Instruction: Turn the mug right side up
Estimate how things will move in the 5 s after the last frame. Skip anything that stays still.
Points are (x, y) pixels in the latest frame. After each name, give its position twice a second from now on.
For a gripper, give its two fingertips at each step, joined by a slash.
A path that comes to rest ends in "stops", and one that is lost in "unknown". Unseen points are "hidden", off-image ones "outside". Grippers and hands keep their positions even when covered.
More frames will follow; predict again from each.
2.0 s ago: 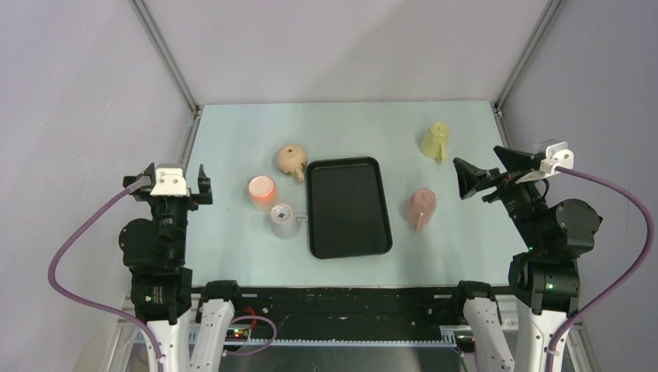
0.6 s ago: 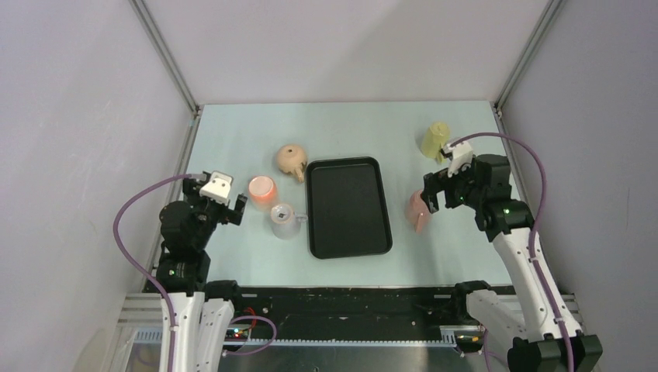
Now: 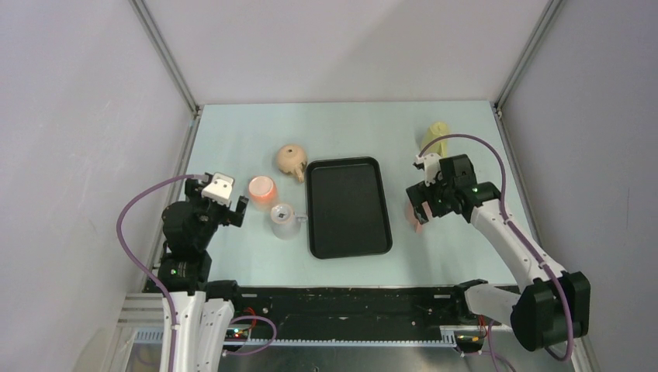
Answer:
pink mug: (422, 207) (422, 207) (424, 203) (429, 197) (429, 195) (428, 195) (428, 193) (427, 192) (427, 189) (429, 174) (432, 123)
robot's left gripper: (212, 183)/(244, 195) (212, 184)/(244, 196) (213, 184)/(245, 196) (214, 185)/(245, 197) (214, 185)/(246, 197) (215, 185)/(247, 197) (215, 185)/(247, 198) (217, 186)/(248, 198) (220, 185)/(251, 198) (240, 148)/(268, 169) (315, 125)/(334, 151)
robot's right gripper: (416, 215)/(441, 202) (416, 213)/(437, 204) (425, 208)/(446, 202) (431, 206)/(446, 203) (431, 203)/(441, 201) (430, 202)/(439, 200) (427, 204)/(437, 202) (430, 202)/(434, 202) (432, 202)/(436, 201) (433, 187)/(438, 186) (434, 136)/(438, 135)

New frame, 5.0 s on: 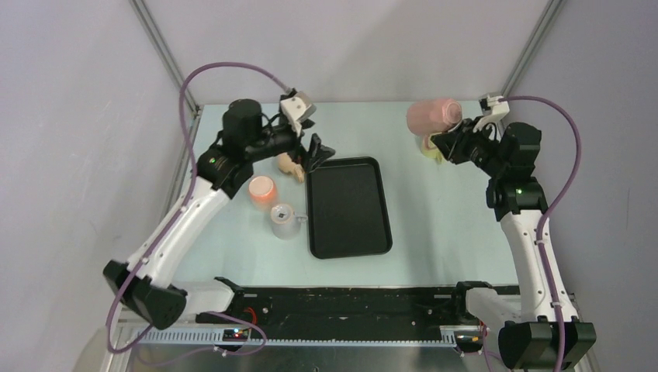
pink mug: (433, 118) (423, 111) (396, 122) (395, 125) (393, 126) (392, 126) (392, 126) (391, 128) (385, 130) (360, 122) (349, 131)
robot's left gripper: (316, 125)/(335, 151) (362, 152)/(372, 167) (385, 159)/(390, 168) (391, 156)/(392, 162) (391, 161)/(391, 163) (390, 162)/(389, 163) (388, 161)/(388, 161) (388, 162)/(387, 162) (381, 161)/(380, 161) (359, 150)/(360, 150) (346, 155)/(349, 155)
robot's right gripper: (434, 136)/(438, 135) (424, 126)/(426, 126) (399, 139)/(399, 138) (395, 143)/(395, 142) (392, 145)/(392, 144) (388, 148)/(388, 146) (387, 148)/(388, 146) (386, 150)/(386, 146) (383, 159)/(386, 148) (386, 159)/(391, 146) (393, 171)/(408, 153)

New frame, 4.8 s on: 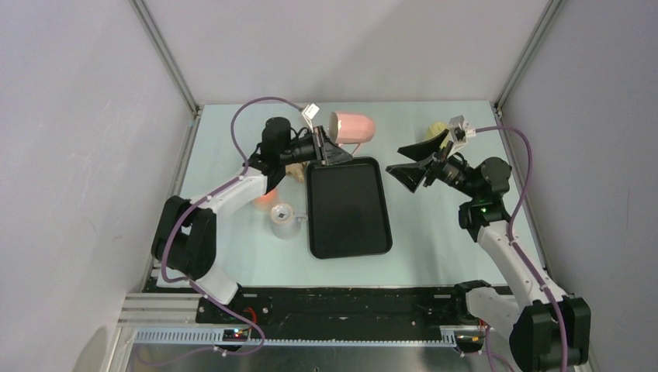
pink mug: (352, 129) (343, 134) (337, 151) (331, 169) (327, 179) (327, 173) stops
robot's left gripper: (351, 157)/(353, 156) (339, 156)/(342, 156) (322, 170)/(325, 172) (315, 180)/(318, 182) (317, 183)/(320, 185) (317, 177)/(320, 178) (322, 179)/(325, 180) (324, 183)/(328, 185) (320, 185)/(336, 194) (314, 180)/(337, 193) (313, 170)/(336, 186)
robot's right gripper: (388, 166)/(399, 148) (399, 177)/(418, 158) (404, 184)/(426, 166) (404, 191)/(426, 173) (404, 190)/(426, 172) (405, 191)/(426, 174) (404, 191)/(425, 174) (403, 194)/(423, 177) (403, 194)/(423, 177) (404, 192)/(426, 175) (409, 188)/(433, 172)

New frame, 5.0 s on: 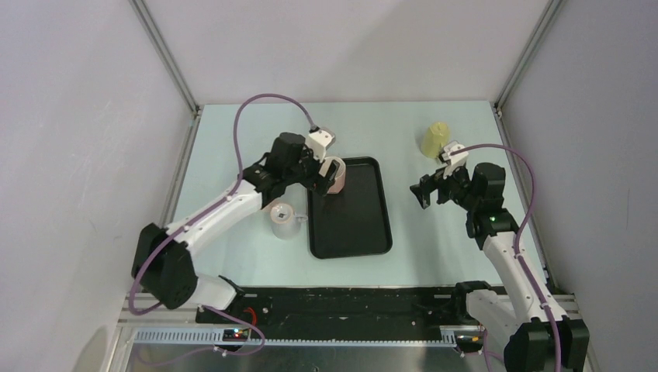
robot's left gripper: (311, 163)/(334, 180) (269, 145)/(296, 160) (243, 165)/(272, 180) (244, 177)/(272, 194) (245, 181)/(273, 198) (247, 183)/(274, 200) (249, 184)/(275, 201) (249, 184)/(275, 201) (233, 180)/(262, 194) (225, 179)/(255, 190) (225, 178)/(255, 189)
robot's right gripper: (411, 186)/(436, 171) (425, 180)/(452, 167) (442, 168)/(473, 158) (435, 173)/(465, 161) (435, 173)/(465, 161) (433, 175)/(462, 163) (431, 177)/(460, 165) (431, 177)/(460, 165) (432, 177)/(461, 166) (433, 175)/(463, 164) (438, 161)/(469, 155)

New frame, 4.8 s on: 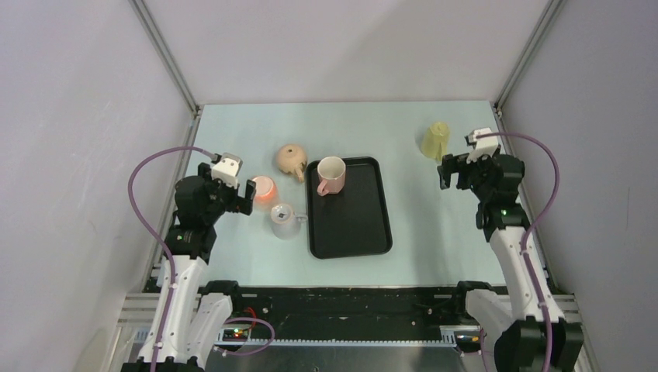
yellow mug: (436, 141) (436, 141) (436, 141) (436, 141) (436, 141) (434, 143) (435, 107) (416, 113) (397, 124) (394, 123) (391, 123)
robot's left gripper: (224, 178)/(254, 189) (226, 178)/(256, 190) (228, 179)/(257, 190) (229, 179)/(258, 190) (231, 179)/(260, 191) (235, 174)/(263, 188) (286, 141)/(307, 164) (360, 155)/(371, 175) (379, 153)/(387, 166) (385, 152)/(388, 158) (386, 157)/(387, 158)
robot's right gripper: (439, 167)/(470, 160) (436, 144)/(463, 139) (433, 154)/(454, 148) (433, 154)/(450, 149) (438, 149)/(443, 148) (438, 151)/(441, 150) (438, 119)/(441, 119) (417, 128)/(418, 128) (397, 144)/(397, 144) (392, 144)/(391, 143) (387, 141)/(387, 141)

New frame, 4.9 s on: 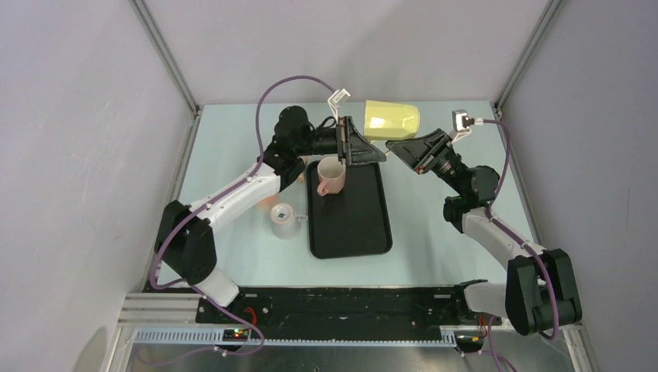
yellow mug: (392, 122) (387, 127) (382, 132) (370, 135) (356, 137) (359, 150) (362, 164) (364, 172) stops
robot's left gripper: (386, 156)/(387, 158) (382, 157)/(383, 158) (375, 161)/(376, 162) (365, 159)/(366, 160) (351, 163)/(353, 164) (354, 175)/(356, 176) (351, 188)/(354, 189) (353, 194)/(355, 195) (351, 187)/(360, 191) (347, 178)/(371, 191) (353, 160)/(373, 184)
robot's right gripper: (388, 141)/(387, 141) (384, 144)/(384, 143) (379, 152)/(380, 149) (373, 162)/(376, 157) (387, 179)/(397, 171) (412, 179)/(435, 174) (425, 174)/(452, 168) (426, 174)/(453, 167) (427, 174)/(454, 168) (424, 177)/(450, 168) (411, 190)/(434, 175)

